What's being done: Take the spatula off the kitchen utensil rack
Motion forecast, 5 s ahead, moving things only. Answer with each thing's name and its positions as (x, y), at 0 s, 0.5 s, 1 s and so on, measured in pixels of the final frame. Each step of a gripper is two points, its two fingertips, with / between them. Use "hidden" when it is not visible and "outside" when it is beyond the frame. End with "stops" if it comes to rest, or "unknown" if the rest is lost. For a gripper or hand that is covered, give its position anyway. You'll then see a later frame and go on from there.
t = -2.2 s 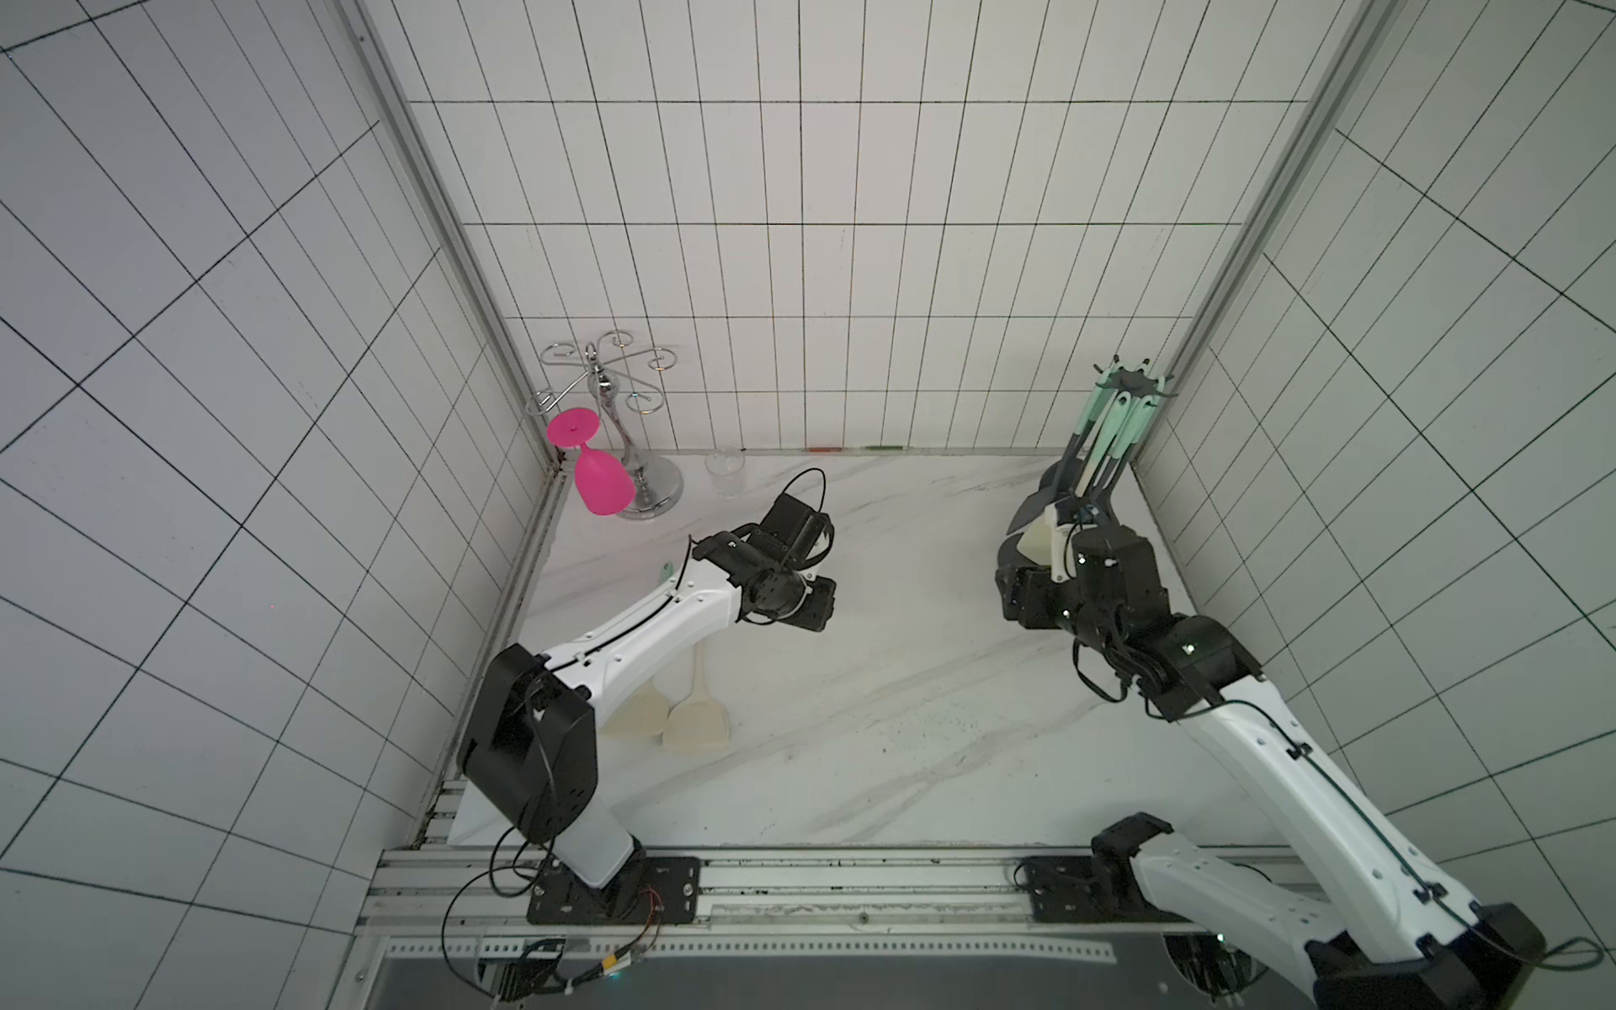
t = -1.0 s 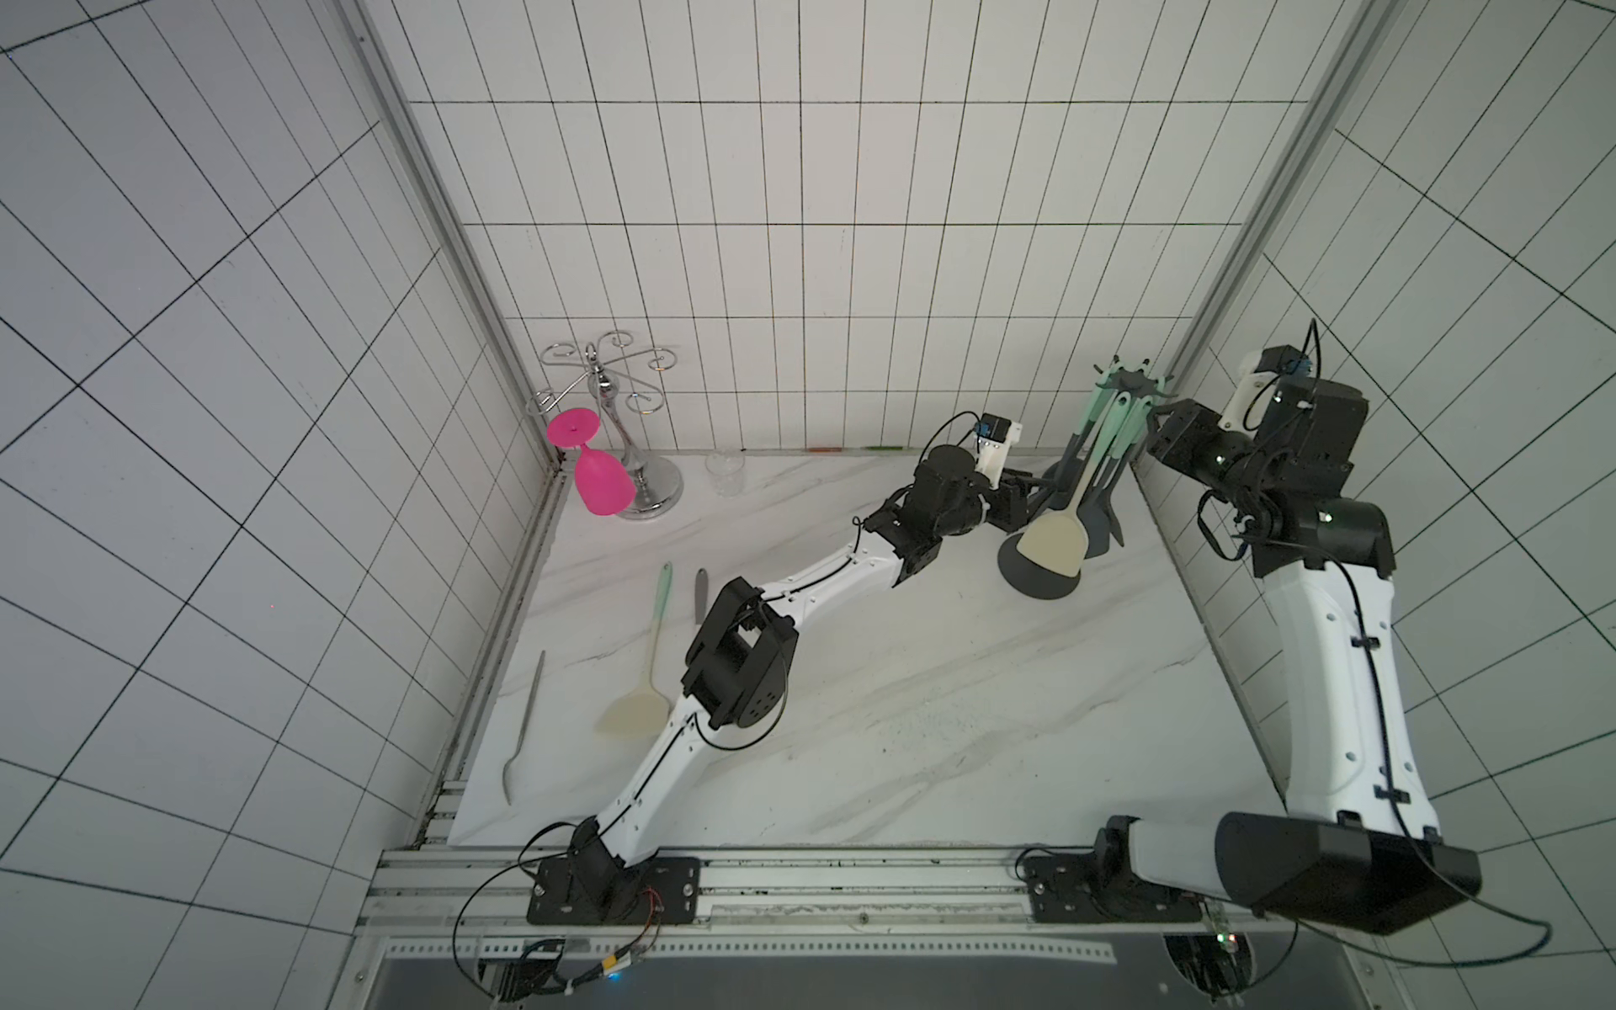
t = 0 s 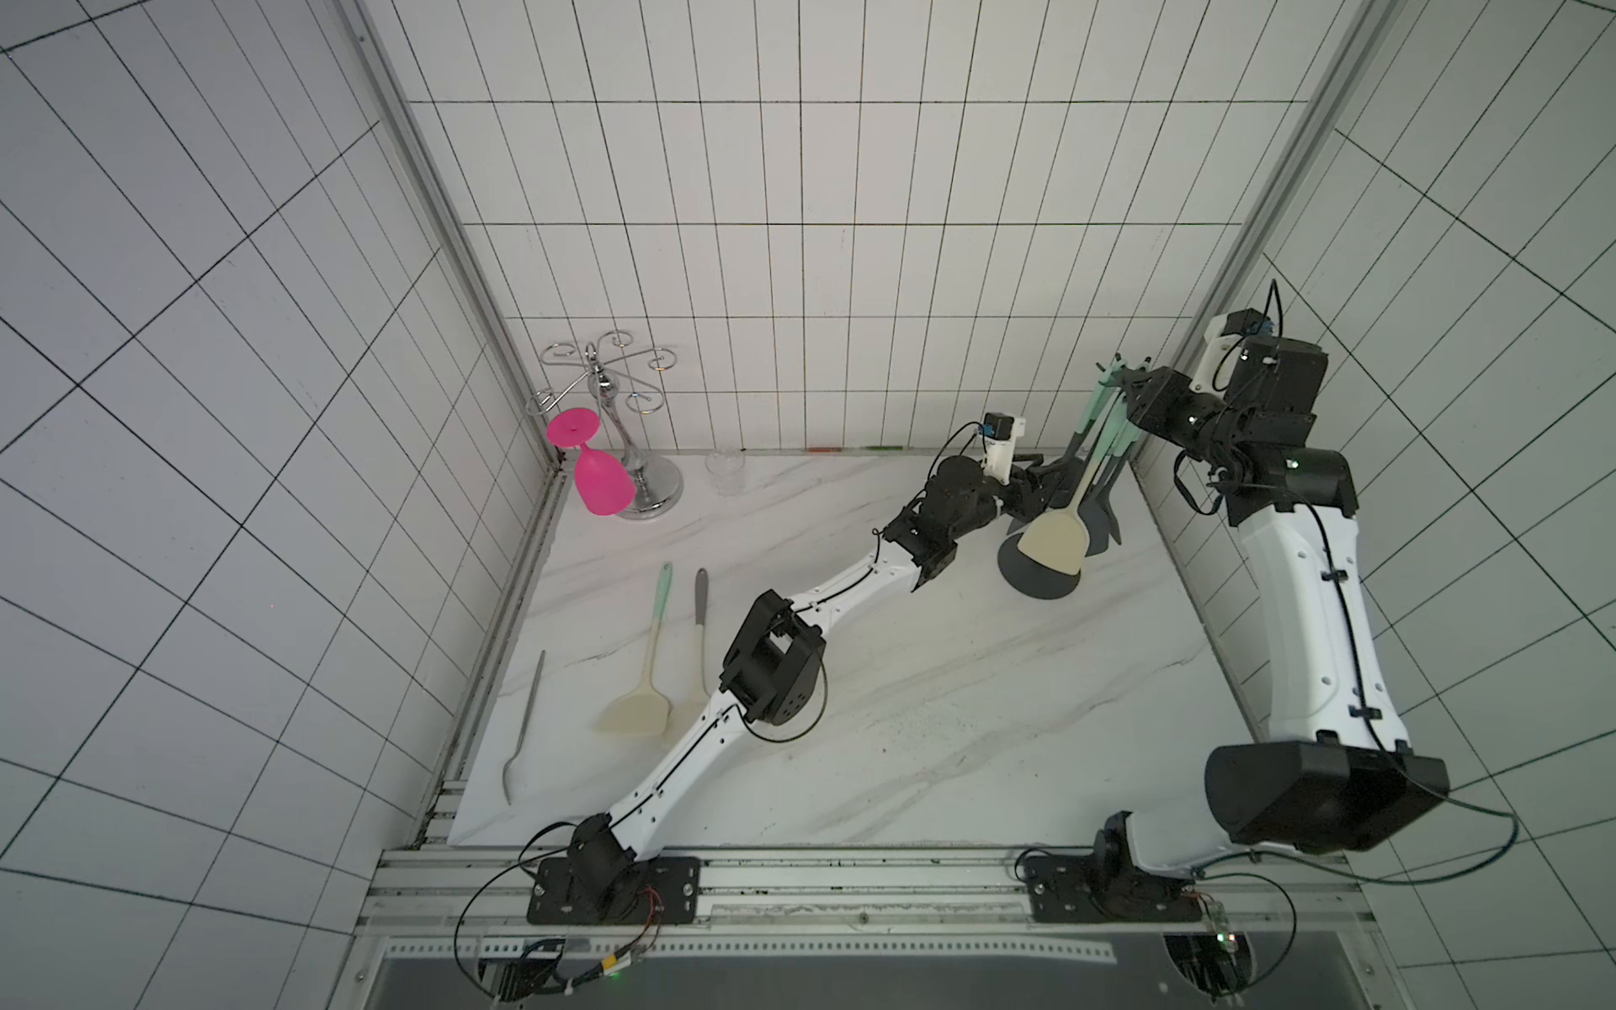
cream spatula with mint handle: (1071, 500) (1071, 508) (1065, 505) (1060, 502) (1060, 502) (1063, 505) (1042, 503) (1034, 502) (1030, 502) stops
robot's left gripper: (1049, 460)/(1072, 469) (1054, 485)/(1077, 496) (1049, 482)/(1071, 494) (1079, 444)/(1106, 460) (1076, 473)/(1094, 483) (1085, 481)/(1088, 482) (1065, 485)/(1068, 487) (1055, 487)/(1057, 489) (1052, 485)/(1054, 487) stops

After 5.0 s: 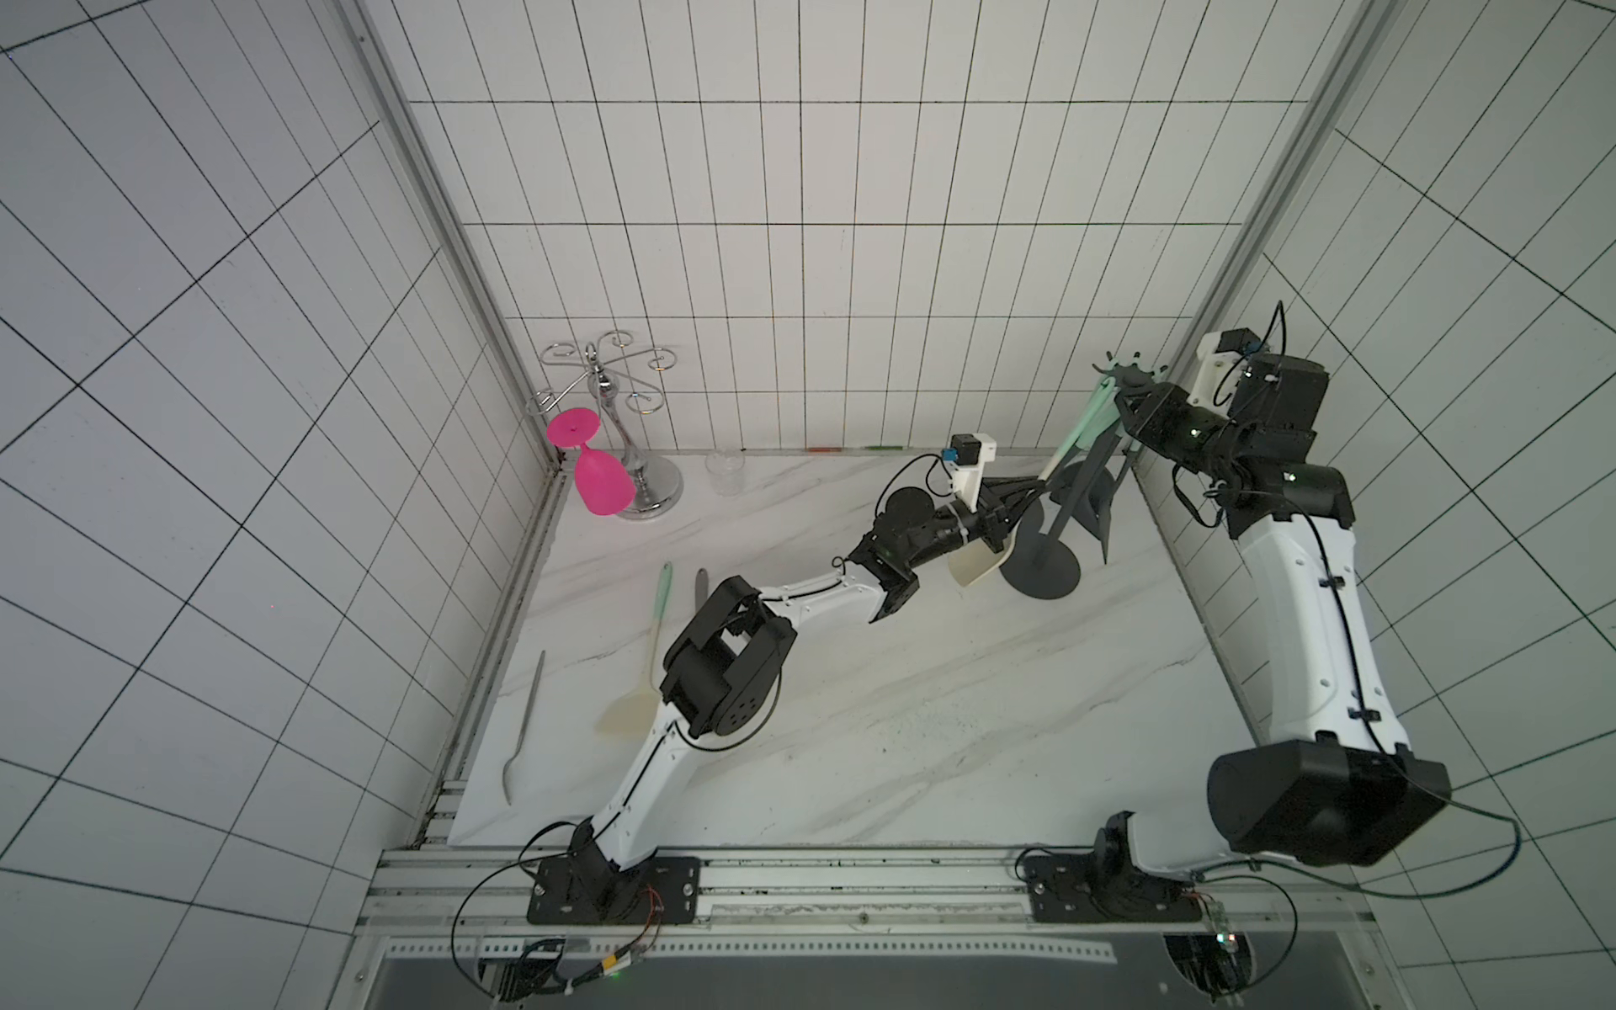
cream spatula with mint handle: (1023, 495) (1015, 487) (1053, 497) (1047, 497) (1043, 498) (1043, 500) (1033, 515) (1020, 520) (1007, 525) (935, 540) (855, 579)
grey spatula with mint handle: (1053, 482) (1048, 480) (1038, 475) (1030, 473) (1025, 473) (1025, 475) (1025, 487) (1020, 480) (1030, 460) (1037, 485) (1050, 493)
robot's left gripper: (1041, 480)/(1043, 482) (1030, 476)/(1032, 478) (1065, 458)/(1078, 469) (1053, 453)/(1079, 471) (1068, 428)/(1086, 440) (1078, 441)/(1087, 448) (1077, 452)/(1081, 456) (1065, 447)/(1068, 450) (1048, 446)/(1052, 449) (992, 440)/(996, 443) (874, 485)/(879, 486)
robot's right gripper: (1123, 397)/(1135, 405) (1117, 396)/(1130, 405) (1110, 400)/(1121, 406) (1107, 401)/(1117, 407) (1107, 403)/(1116, 408) (1109, 408)/(1117, 412) (1109, 410)/(1117, 413) (1111, 410)/(1118, 413) (1097, 411)/(1127, 427) (1099, 424)/(1136, 447) (1095, 489)/(1135, 513)

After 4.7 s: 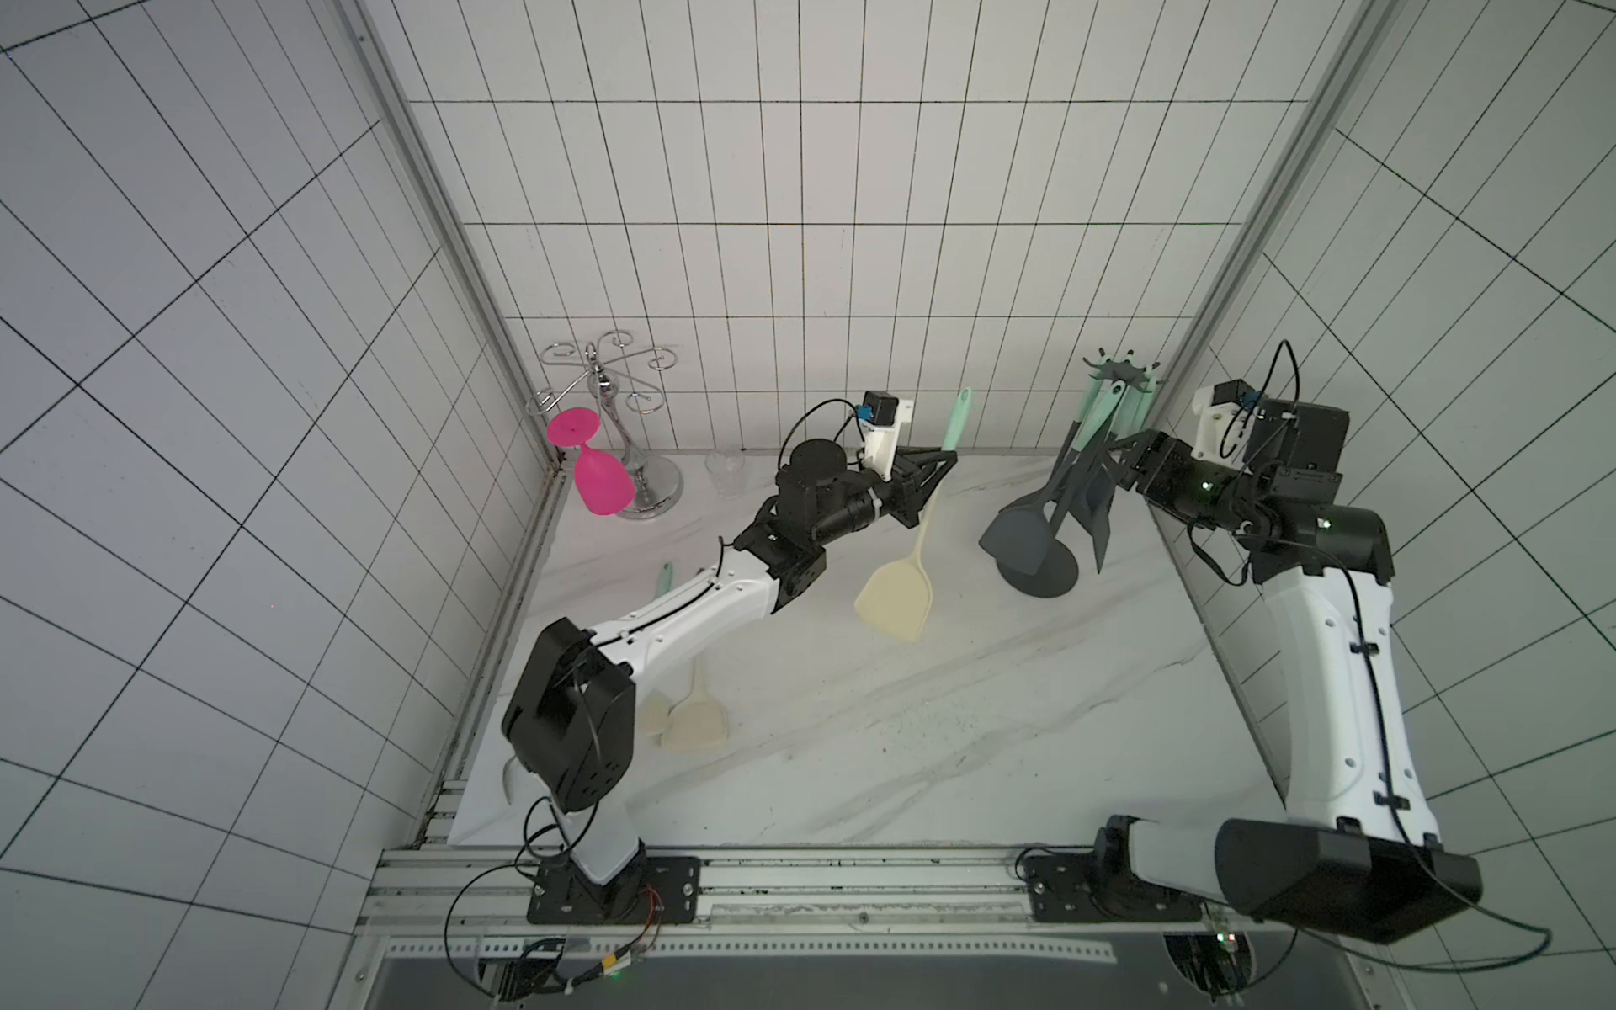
cream spatula with mint handle: (906, 545) (821, 601) (768, 648) (766, 673) (769, 688) (766, 685) (761, 679) stops
robot's left gripper: (950, 454)/(954, 457) (825, 501)/(830, 501) (769, 564)/(774, 564) (767, 613)/(772, 612) (770, 617)/(774, 615) (766, 604)/(770, 603) (758, 599)/(762, 598) (753, 602)/(762, 600) (749, 586)/(763, 583) (854, 468)/(868, 468) (1002, 439)/(1018, 443)
robot's right gripper: (1102, 450)/(1141, 474) (1089, 495)/(1130, 517) (1035, 571)/(1076, 584) (971, 588)/(1011, 592) (947, 593)/(987, 594) (944, 593)/(985, 594) (945, 593)/(987, 593) (948, 594)/(990, 594) (988, 558)/(1037, 558) (1136, 473)/(1173, 490) (1140, 452)/(1169, 467)

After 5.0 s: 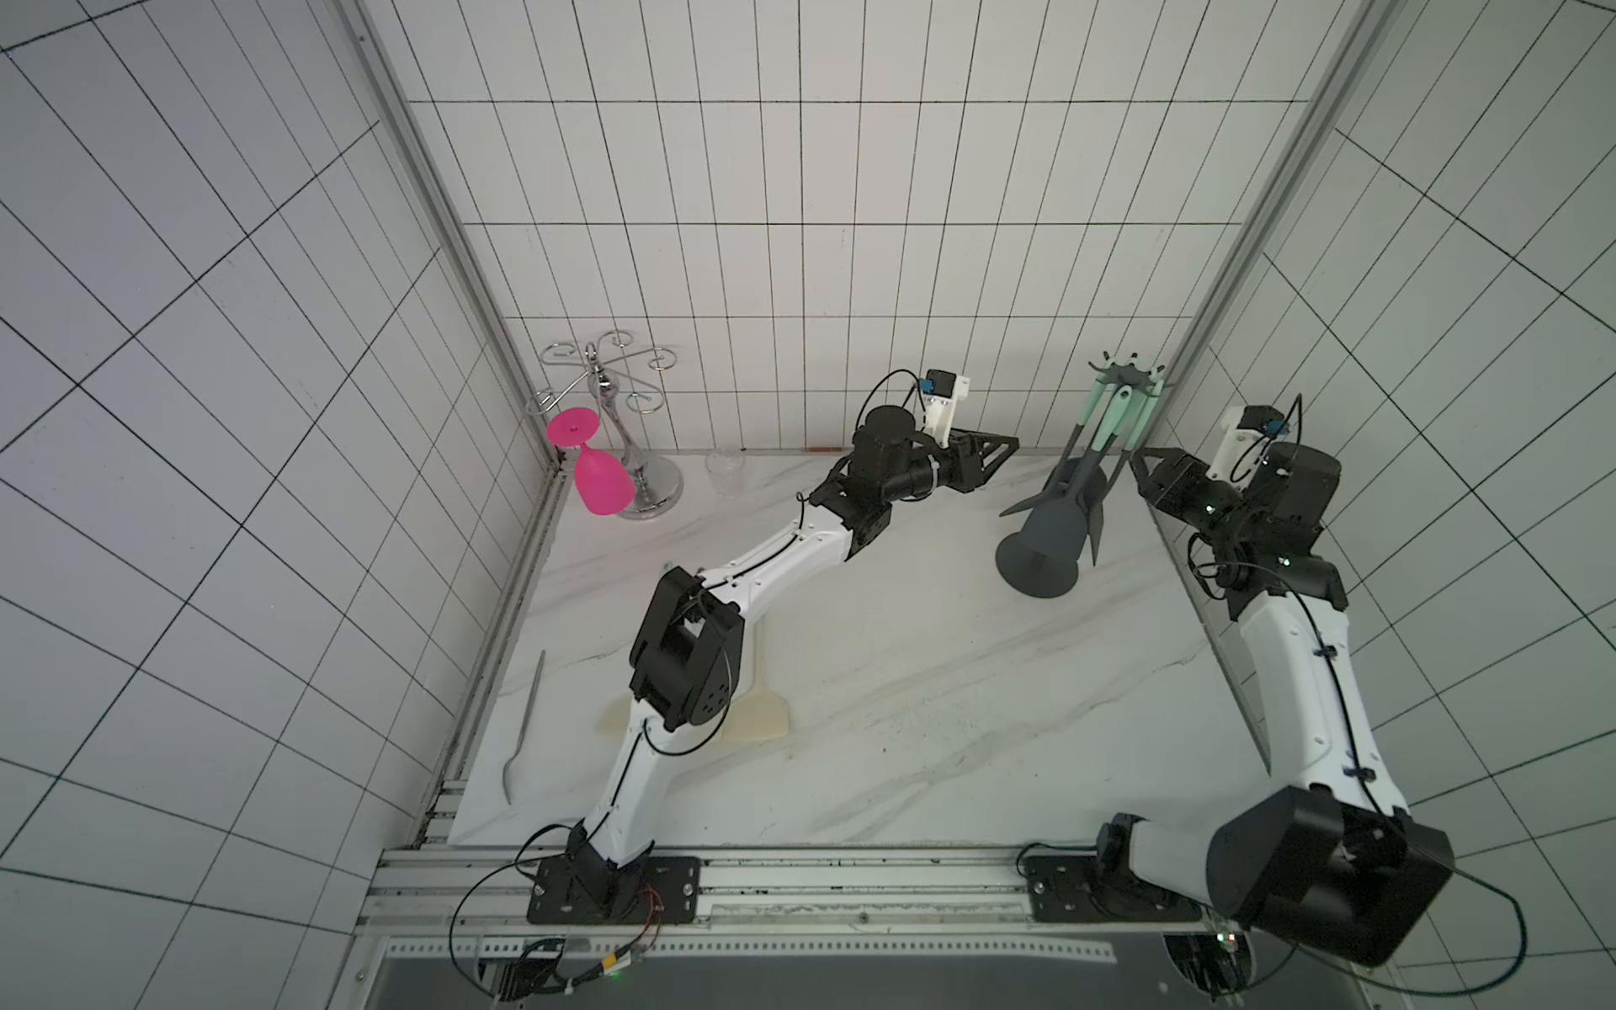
grey spatula with mint handle: (1066, 490) (1069, 491) (1074, 493) (1065, 498) (1059, 506) (1042, 511) (1021, 515) (1009, 519) (1017, 528) (1024, 538) (1027, 544)
dark grey utensil rack: (1076, 487) (1076, 487) (1076, 486) (1074, 489) (1070, 499) (1050, 506) (1031, 512) (1021, 516) (1033, 528) (1043, 540) (1044, 543)
robot's left gripper: (1002, 439)/(1017, 443) (1032, 414)/(1049, 421) (1042, 417)/(1061, 424) (1047, 422)/(1066, 428) (1080, 434)/(1104, 444) (1078, 442)/(1106, 455) (1058, 449)/(1083, 461) (1042, 459)/(1054, 465) (1048, 463)/(1057, 468) stops
robot's right gripper: (1140, 452)/(1169, 467) (1135, 433)/(1163, 446) (1114, 434)/(1138, 442) (1114, 447)/(1124, 448) (1119, 457)/(1128, 459) (1092, 460)/(1100, 460) (1074, 467)/(1082, 467) (1063, 481)/(1072, 479) (1077, 486)/(1086, 484) (1081, 490)/(1090, 490) (1062, 499)/(1107, 501)

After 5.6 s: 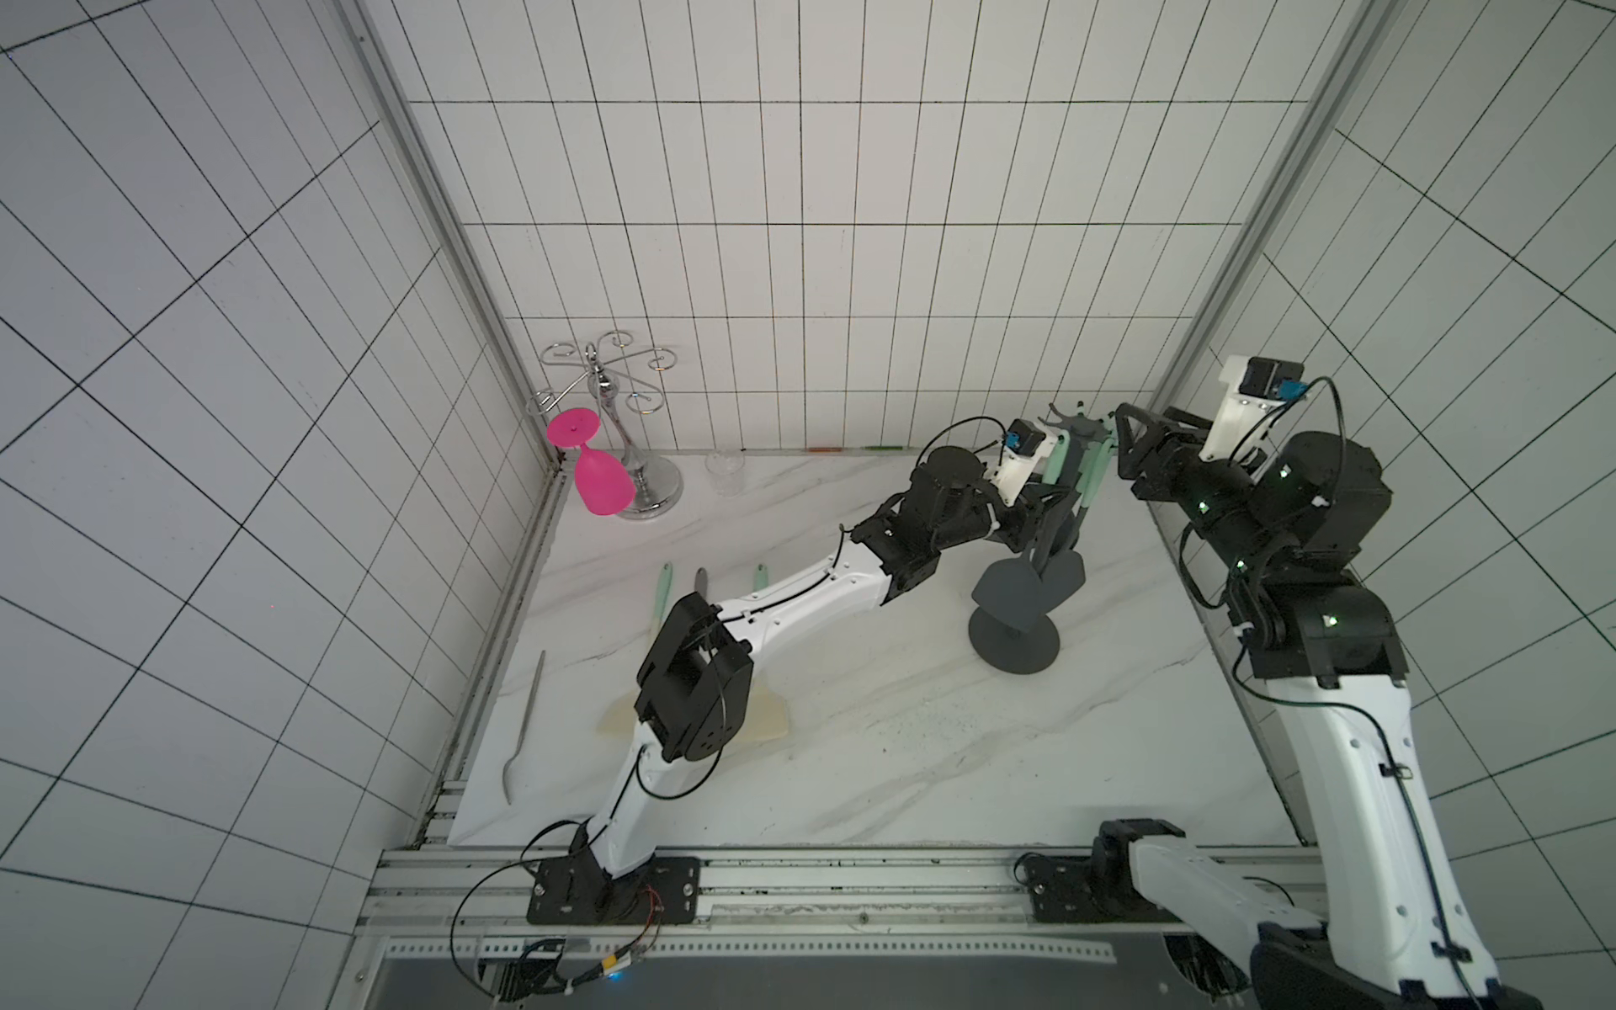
grey spatula with mint handle: (1030, 550) (1015, 566) (978, 581) (986, 588) (961, 592) (878, 599) (813, 615) (798, 634) (795, 647) (804, 667) (821, 682)
robot's left gripper: (1062, 487)/(1068, 492) (1070, 500)/(1075, 506) (1049, 507)/(1054, 513) (1041, 507)/(1045, 512) (1025, 499)/(1028, 503) (897, 500)/(902, 503) (793, 501)/(798, 501) (795, 530)/(799, 529) (792, 534)/(795, 533) (799, 571)/(803, 570) (821, 599)/(825, 598)
robot's right gripper: (1120, 408)/(1165, 413) (1085, 414)/(1113, 419) (1090, 418)/(1114, 421) (1088, 417)/(1108, 420) (1073, 411)/(1118, 415) (1073, 422)/(1124, 427) (1078, 496)/(1124, 493) (887, 630)/(924, 604) (789, 683)/(823, 664) (800, 656)/(838, 640) (807, 657)/(836, 647)

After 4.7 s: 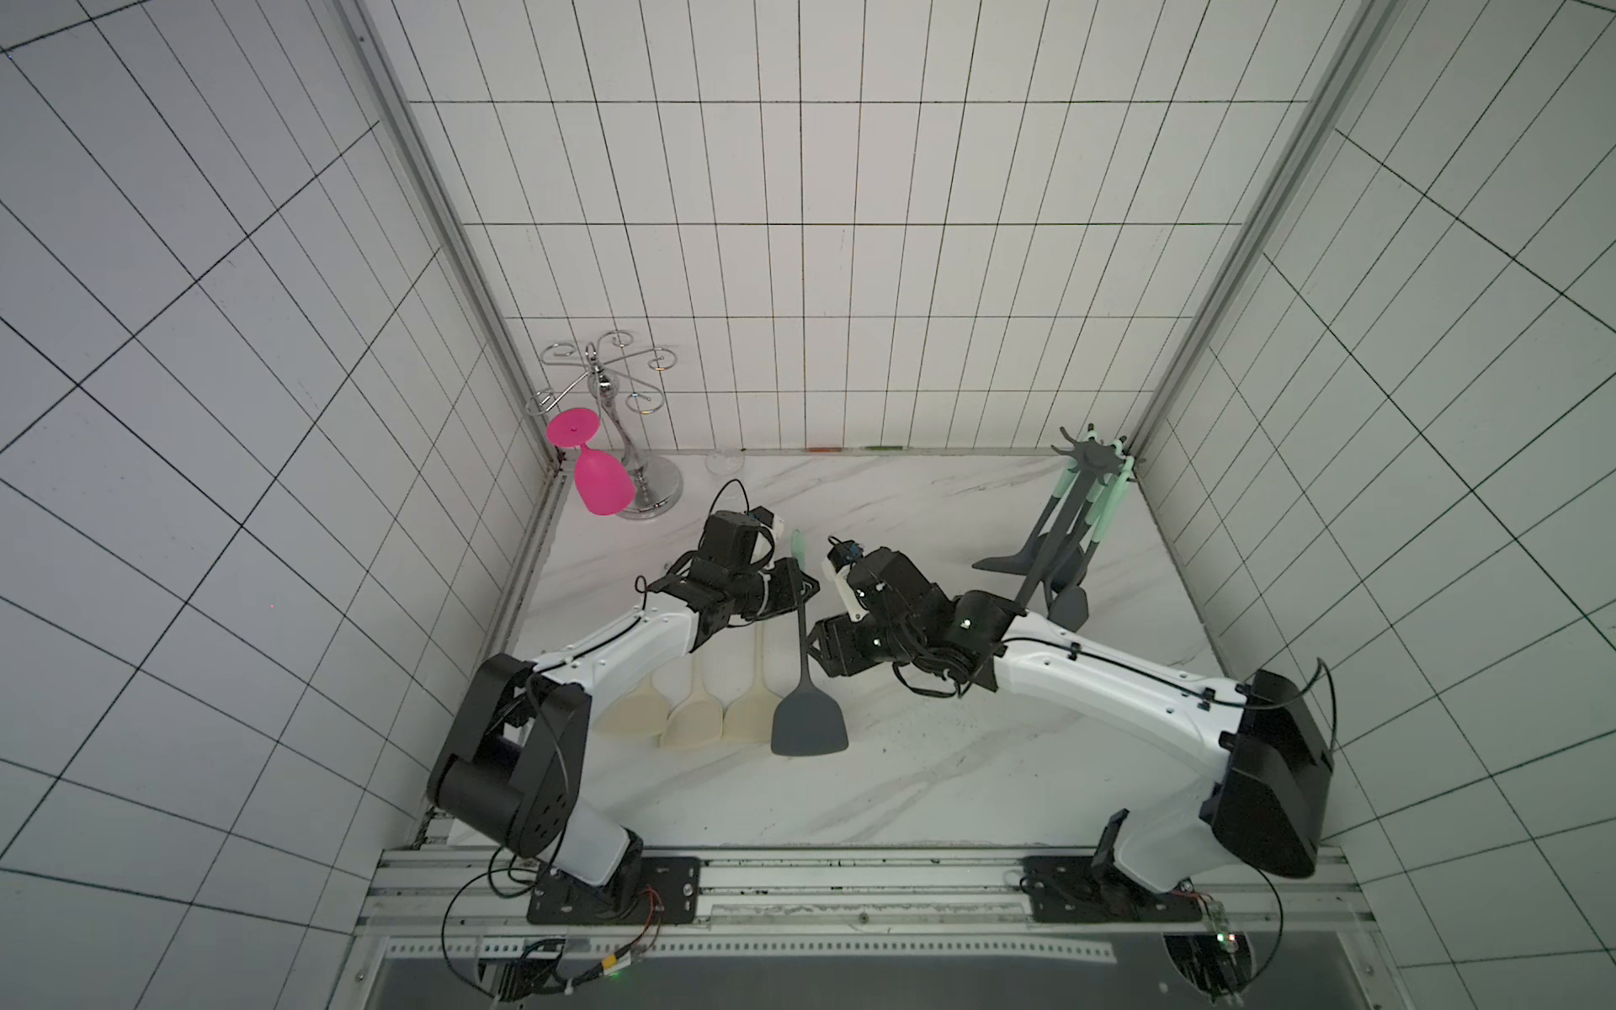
robot's left gripper: (812, 589)/(817, 587) (819, 595)/(823, 593) (780, 594)/(811, 585) (697, 567)/(738, 559) (692, 569)/(734, 561) (693, 570)/(735, 561) (745, 564)/(784, 562) (937, 532)/(974, 550) (1039, 525)/(1071, 546) (1054, 507)/(1080, 524) (1061, 500)/(1084, 517)
robot's right gripper: (806, 646)/(842, 633) (808, 654)/(828, 648) (812, 649)/(818, 647) (825, 662)/(831, 662) (801, 646)/(807, 646) (791, 632)/(821, 632) (858, 562)/(890, 550) (1102, 510)/(1157, 507) (1163, 526)/(1221, 539) (1088, 556)/(1126, 573) (1073, 531)/(1109, 541)

